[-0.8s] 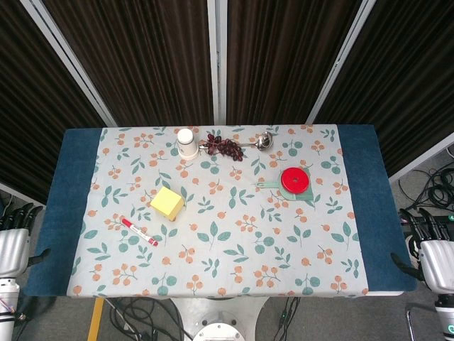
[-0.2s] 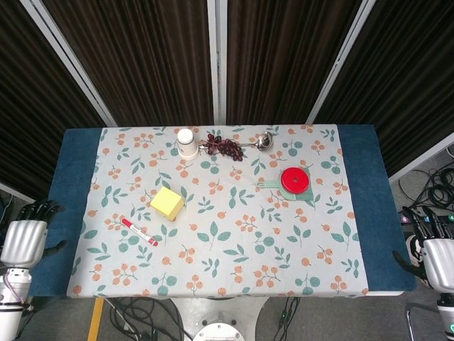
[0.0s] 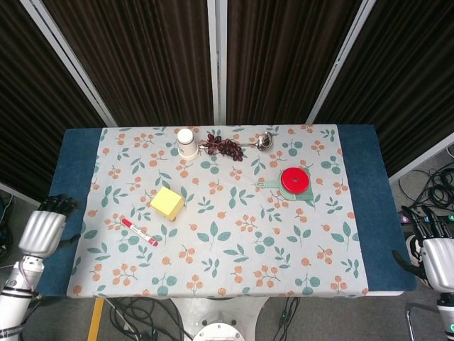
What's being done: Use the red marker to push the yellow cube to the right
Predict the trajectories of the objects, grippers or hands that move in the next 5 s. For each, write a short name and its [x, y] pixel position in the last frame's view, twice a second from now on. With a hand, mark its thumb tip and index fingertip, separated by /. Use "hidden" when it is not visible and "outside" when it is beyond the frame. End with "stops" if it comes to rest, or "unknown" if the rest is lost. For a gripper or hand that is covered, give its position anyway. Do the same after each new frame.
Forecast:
red and white marker: [140, 232] [140, 232] [140, 232] [140, 232] [140, 232] [140, 232] [140, 232] [134, 225] [118, 207] [131, 203] [150, 204]
yellow cube: [167, 203] [167, 203] [167, 203] [167, 203] [167, 203] [167, 203] [167, 203] [167, 203] [167, 203] [172, 205] [184, 205]
left robot hand: [80, 235]/[78, 205] [111, 239]/[121, 214] [129, 239]/[141, 221] [136, 237]/[145, 226] [139, 235]/[145, 228] [139, 235]/[145, 229] [140, 235]/[145, 229] [133, 227]/[136, 220] [118, 211]/[120, 203] [133, 206]/[134, 199] [152, 207]/[154, 200]
right robot hand: [393, 250]/[402, 207] [394, 251]/[404, 207] [395, 251]/[405, 207] [396, 251]/[406, 208] [397, 251]/[408, 208] [397, 251]/[408, 208] [397, 251]/[409, 208] [399, 251]/[411, 208] stops

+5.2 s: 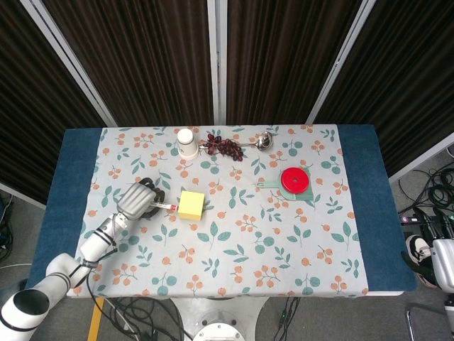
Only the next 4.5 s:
red and white marker: [157, 205] [183, 203] [170, 201] [188, 199] [211, 201] [223, 205] [198, 206] [155, 214] [160, 213] [160, 213]
yellow cube: [192, 205] [216, 202] [216, 202] [220, 204] [243, 209] [259, 219] [262, 222] stops
left robot hand: [158, 208]/[161, 201] [182, 207]/[185, 200] [170, 204]/[172, 197] [187, 203]/[189, 195] [213, 205]/[214, 198] [222, 209]/[225, 202] [196, 209]/[199, 202] [152, 217]/[155, 206] [133, 215]/[136, 187] [69, 220]/[65, 185]
right robot hand: [402, 251]/[414, 208] [405, 253]/[419, 209] [404, 251]/[416, 207] [407, 253]/[421, 209] [409, 253]/[423, 209] [409, 254]/[424, 210] [406, 253]/[419, 209] [399, 250]/[410, 207] [397, 248]/[407, 204] [391, 244]/[399, 200]

